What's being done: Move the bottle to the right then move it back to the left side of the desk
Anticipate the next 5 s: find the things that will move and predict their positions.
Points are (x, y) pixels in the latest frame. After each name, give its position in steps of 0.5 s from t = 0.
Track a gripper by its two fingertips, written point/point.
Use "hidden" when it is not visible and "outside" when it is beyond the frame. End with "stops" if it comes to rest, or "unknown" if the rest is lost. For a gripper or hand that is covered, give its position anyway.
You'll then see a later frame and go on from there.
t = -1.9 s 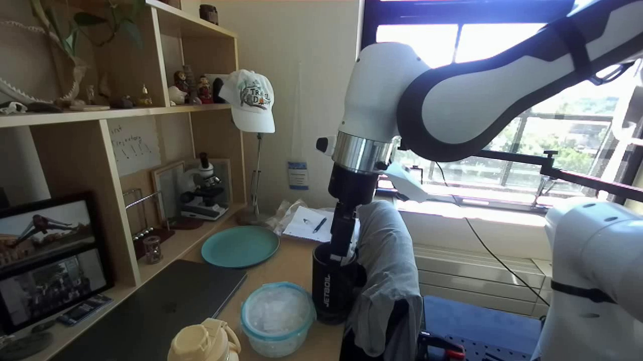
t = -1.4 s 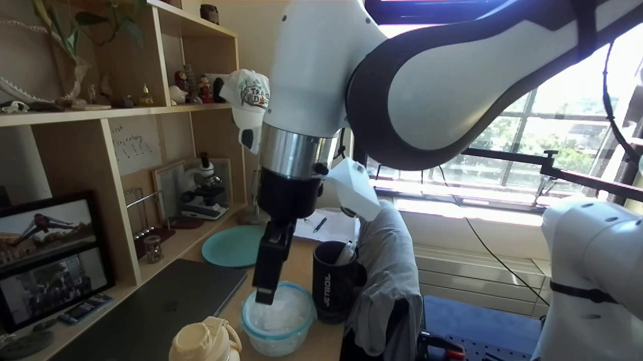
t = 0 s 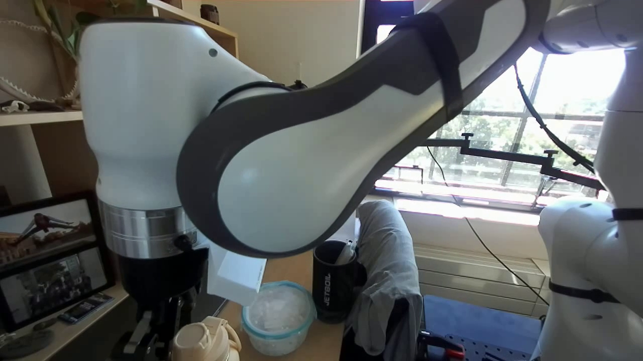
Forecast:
cream yellow water bottle: (206, 351) (206, 351) (206, 351) (206, 351) (206, 351) (206, 351) (210, 345) (213, 324) (210, 292) (226, 258) (245, 225)
gripper: (180, 331)/outside (180, 333)/(169, 357) (192, 302)/outside (202, 300)/outside (199, 322)/outside (197, 328)/outside (204, 311)/(188, 340) (210, 266)/(195, 286) (207, 227)/(191, 242) (218, 191)/(201, 199) (243, 174)/(227, 180)

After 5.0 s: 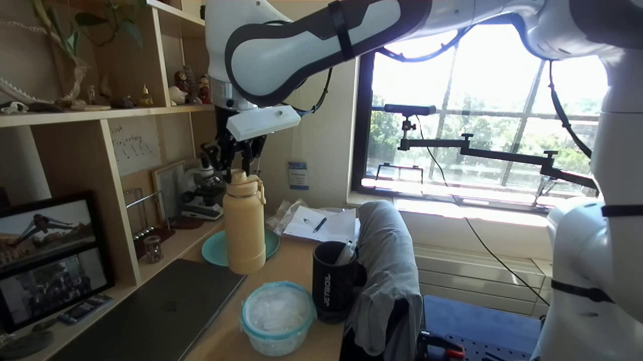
cream yellow water bottle: (245, 225) (268, 225) (266, 223) (219, 270) (171, 317) (131, 347) hidden hidden hidden hidden hidden
gripper: (243, 174)/(227, 180) (268, 181)/(252, 186) (263, 176)/(248, 182) (225, 180)/(206, 189) (164, 239)/(138, 259) (100, 332)/outside outside outside outside outside outside

